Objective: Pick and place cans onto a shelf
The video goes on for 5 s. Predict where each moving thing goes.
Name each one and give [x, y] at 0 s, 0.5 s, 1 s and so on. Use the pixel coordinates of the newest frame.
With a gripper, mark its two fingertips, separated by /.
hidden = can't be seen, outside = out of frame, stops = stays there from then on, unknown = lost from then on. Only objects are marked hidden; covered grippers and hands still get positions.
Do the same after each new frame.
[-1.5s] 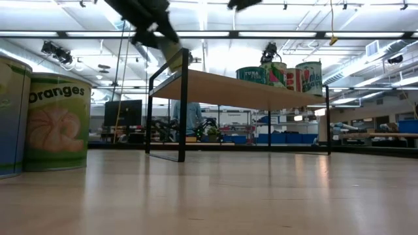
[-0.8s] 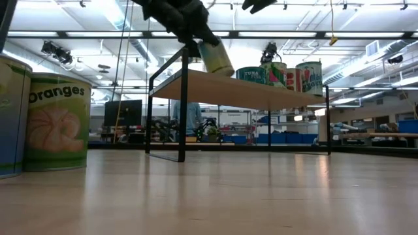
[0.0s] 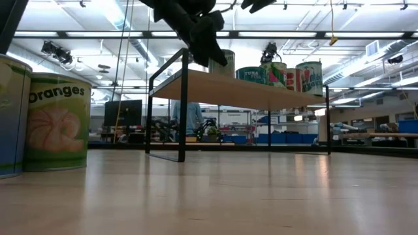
yellow-green corn can: [221, 65] [222, 67] [222, 68] [231, 69] [239, 70] [242, 71] [250, 73] [255, 75] [257, 75] stops
robot's left gripper: [223, 72]/[226, 64] [228, 63]/[233, 55] [212, 44]/[216, 34] [197, 76]/[201, 63] [217, 74]/[223, 66] [225, 84]/[232, 80] [232, 84]/[242, 80] [231, 76]/[243, 73] [229, 76]/[239, 72] [233, 72]/[244, 68] [232, 68]/[243, 64]

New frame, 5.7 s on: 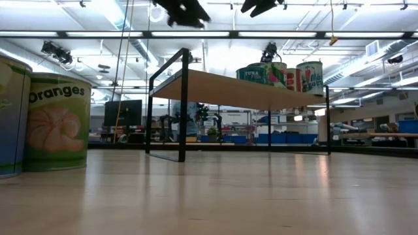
robot's left gripper: [205, 27]/[210, 20] [166, 23]/[168, 11] [126, 14]/outside [102, 36]/[100, 11] [83, 43]/[85, 5] [56, 51]/[50, 28] [60, 79]/[69, 49] [56, 91]/[75, 66] [58, 94]/[79, 67] [56, 105]/[70, 83] [58, 121]/[66, 104]
robot's right gripper: [241, 11]/[250, 16] [239, 11]/[249, 17] [227, 12]/[236, 20] [213, 6]/[219, 17] outside/[244, 14] outside outside outside outside stops

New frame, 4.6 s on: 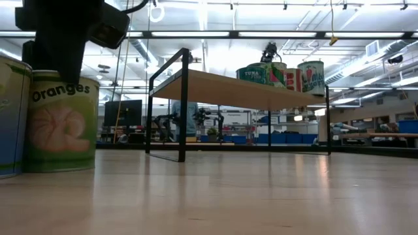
green oranges can: [61, 121] [63, 121] [69, 118] [79, 104] [89, 89] [107, 81] [131, 75] [157, 64] [181, 59] [197, 58] [209, 61]
robot's left gripper: [57, 107]/[71, 85] [57, 123]/[65, 107] [65, 121]/[74, 109] [77, 97]/[91, 84] [82, 84]/[99, 75] [94, 86]/[109, 80] [124, 75]/[140, 71] [153, 64]/[169, 54] [174, 62]/[189, 53] [189, 62]/[204, 52] [200, 68]/[216, 57]
robot's right gripper: outside outside outside outside outside outside outside/[226, 3] outside/[231, 9] [242, 2]/[247, 12] outside/[262, 10] outside/[264, 9]

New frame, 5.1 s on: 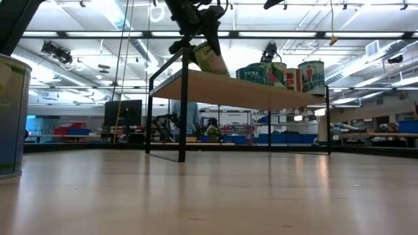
green oranges can: [212, 61] [214, 63] [216, 64] [218, 65] [221, 66] [225, 64] [226, 64] [223, 66] stops
robot's left gripper: [202, 67]/[218, 55] [205, 58]/[221, 45] [208, 70]/[225, 58] [207, 73]/[222, 63] [214, 71]/[230, 59] [221, 66]/[237, 55] [223, 61]/[240, 51] [219, 66]/[235, 55] [214, 71]/[227, 60] [221, 64]/[235, 53] [225, 55]/[238, 44]
robot's right gripper: outside/[264, 9] outside/[264, 8] outside/[266, 5] outside/[266, 4] outside/[266, 3] outside/[266, 2] outside/[266, 2] outside/[264, 1] outside stops

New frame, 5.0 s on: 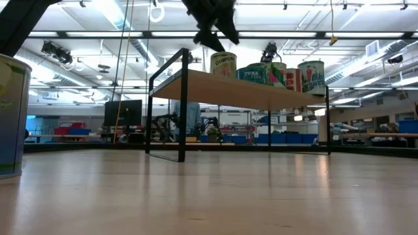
green oranges can: [223, 68] [223, 68] [223, 68] [227, 68] [231, 69] [231, 69] [231, 69] [232, 69] [233, 69] [236, 69] [238, 70]
robot's left gripper: [225, 55]/[238, 44] [198, 55]/[203, 46] [205, 71]/[212, 65] [220, 65]/[232, 61] [225, 62]/[240, 57] [234, 52]/[249, 47] [211, 48]/[218, 42] [201, 78]/[210, 74] [206, 80]/[219, 77] [214, 80]/[227, 74] [221, 72]/[231, 68]

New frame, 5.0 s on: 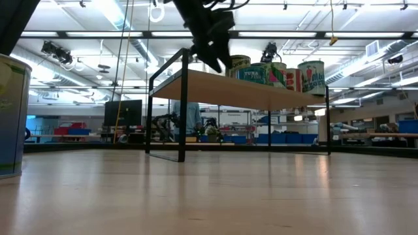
robot's left gripper: [221, 72]/[231, 68] [225, 72]/[229, 68] [226, 79]/[230, 76] [227, 77]/[231, 74] [204, 45]/[205, 35] [174, 37]/[173, 12] [104, 7]/outside outside outside outside outside

